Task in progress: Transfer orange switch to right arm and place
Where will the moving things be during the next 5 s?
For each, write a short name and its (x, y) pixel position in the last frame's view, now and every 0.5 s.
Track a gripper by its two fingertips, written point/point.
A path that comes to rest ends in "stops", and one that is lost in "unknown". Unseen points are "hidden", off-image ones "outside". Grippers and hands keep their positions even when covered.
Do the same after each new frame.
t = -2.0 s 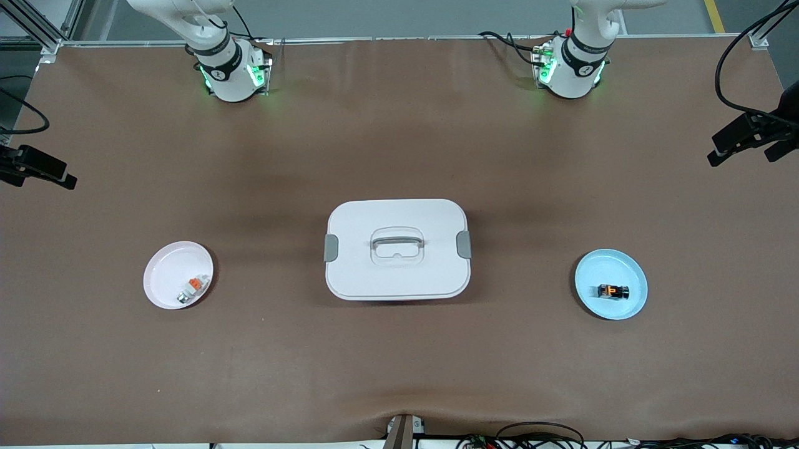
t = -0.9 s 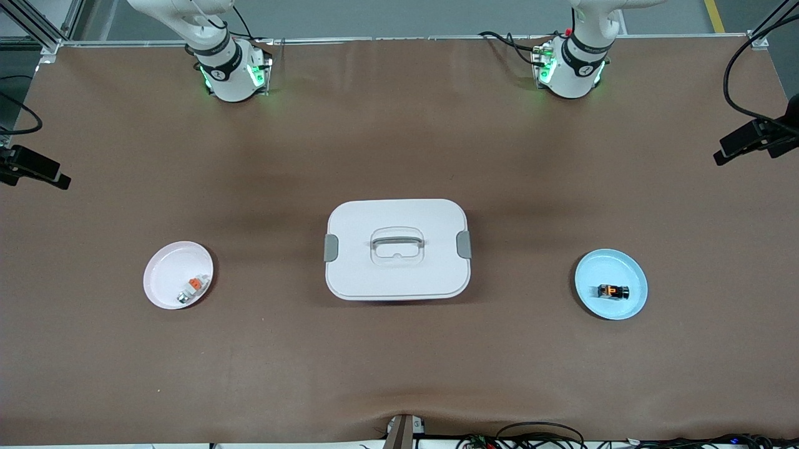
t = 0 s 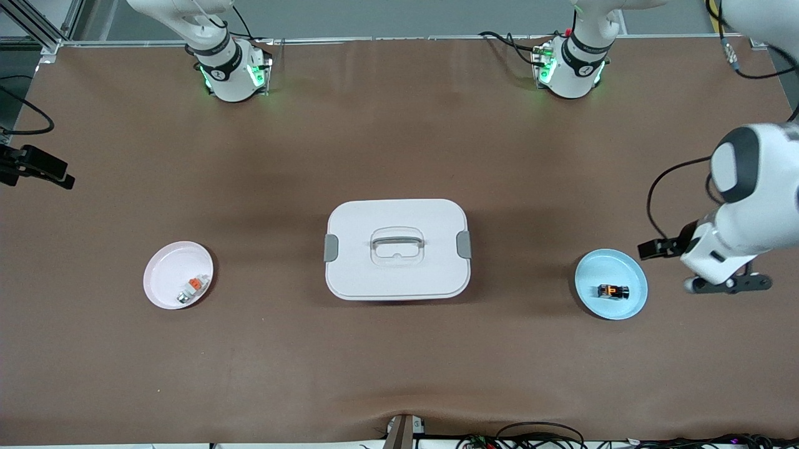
robot's left gripper: (644, 256)/(686, 253) (622, 281)/(662, 281) (613, 284)/(650, 290) (607, 290)/(643, 295) (598, 294)/(632, 298) (594, 294)/(628, 298) (592, 292)/(625, 296) (592, 289)/(625, 293) (596, 291)/(621, 293) (599, 297)/(624, 296) (605, 286)/(630, 278)
robot's right gripper: (18, 181)/(70, 184) (16, 181)/(69, 184) (10, 179)/(59, 184) (12, 180)/(63, 184) (11, 180)/(63, 184) (11, 180)/(62, 184) (11, 180)/(62, 184) (11, 180)/(62, 184) (11, 180)/(62, 184) (2, 180)/(53, 185) outside/(47, 185)

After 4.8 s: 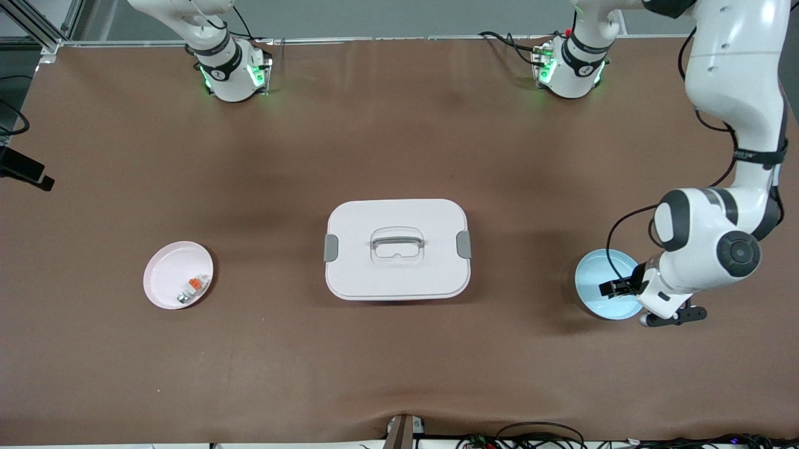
black and orange switch: (613, 288) (601, 257) (563, 215) (496, 171) (439, 164) (390, 173) (361, 192) (344, 186) (330, 182) stops
robot's left gripper: (606, 292)/(632, 288) (590, 262)/(614, 250) (549, 222)/(569, 204) (480, 182)/(498, 158) (425, 161)/(438, 131) (380, 190)/(382, 153) (346, 208)/(345, 173) (317, 191)/(320, 159) (321, 195)/(324, 163) stops
robot's right gripper: outside/(49, 186) outside/(45, 183) outside/(49, 182) (32, 179)/(74, 179) (81, 189)/(103, 187) (158, 159)/(179, 156) (225, 156)/(255, 150) (262, 184)/(299, 182) (279, 180)/(316, 178) (294, 175)/(332, 172) (311, 181)/(349, 179)

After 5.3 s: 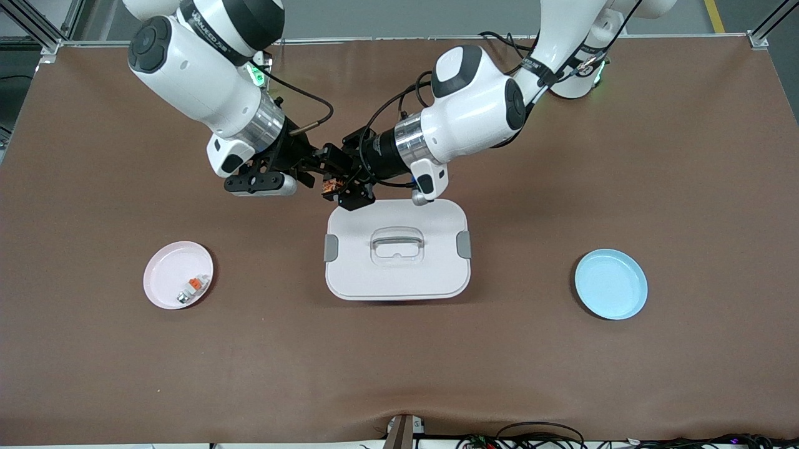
black and orange switch: (331, 186) (331, 186) (331, 186) (329, 186) (327, 187) (311, 189) (261, 199) (210, 213) (181, 228) (175, 239) (177, 248)
robot's left gripper: (324, 197)/(327, 165) (325, 197)/(327, 165) (325, 196)/(327, 165) (325, 196)/(327, 165) (330, 201)/(332, 160) (330, 200)/(333, 158) (368, 199)/(375, 159) (442, 198)/(463, 165) (549, 204)/(585, 185) (650, 220)/(691, 214) (688, 211)/(733, 204)
robot's right gripper: (315, 184)/(352, 182) (319, 184)/(351, 183) (331, 184)/(349, 182) (331, 184)/(349, 182) (329, 185)/(347, 184) (319, 185)/(337, 180) (245, 205)/(260, 191) (198, 219)/(211, 202) (171, 238)/(181, 221) (166, 249)/(175, 234) (171, 259)/(179, 244)

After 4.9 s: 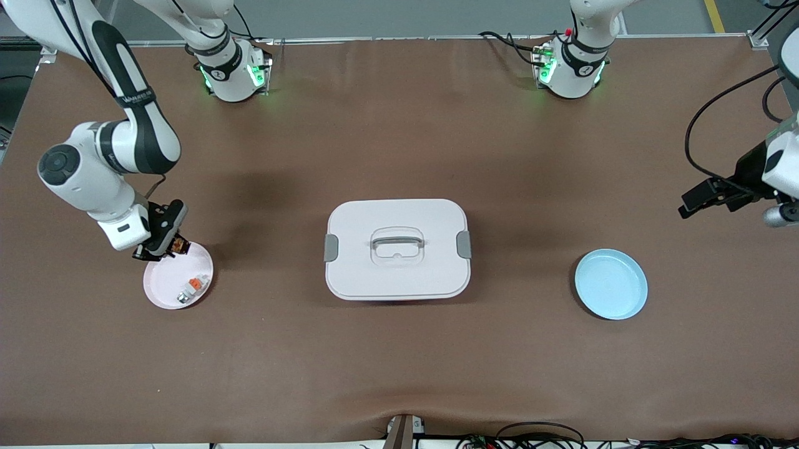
black and orange switch: (176, 246) (178, 258) (178, 261) stops
robot's left gripper: (683, 215)/(727, 208) (697, 199)/(745, 194) (703, 197)/(751, 191) (712, 196)/(760, 191) (707, 196)/(755, 191) (717, 199)/(767, 195) (724, 206)/(777, 203) (702, 200)/(756, 199) (698, 188)/(748, 186) (702, 178)/(753, 176) (703, 167)/(756, 165)
robot's right gripper: (170, 255)/(178, 240) (174, 268)/(181, 254) (170, 271)/(177, 258) (175, 272)/(181, 259) (168, 281)/(181, 255) (143, 276)/(160, 245) (93, 257)/(122, 228) (51, 238)/(90, 219) (27, 194)/(76, 193) outside/(52, 191) (18, 186)/(71, 187)

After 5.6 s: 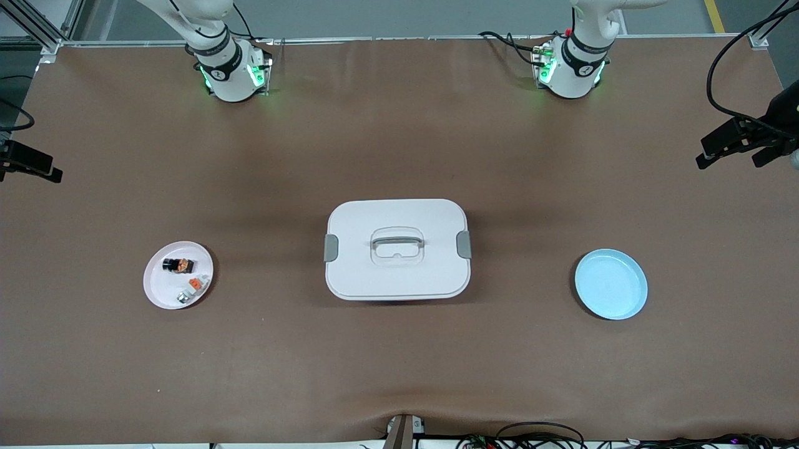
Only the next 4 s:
robot's right gripper: (6, 176)/(59, 178) (8, 173)/(60, 175) (9, 165)/(60, 167) (8, 170)/(59, 170) (8, 167)/(60, 167) (6, 163)/(58, 164) (6, 157)/(57, 161) stops

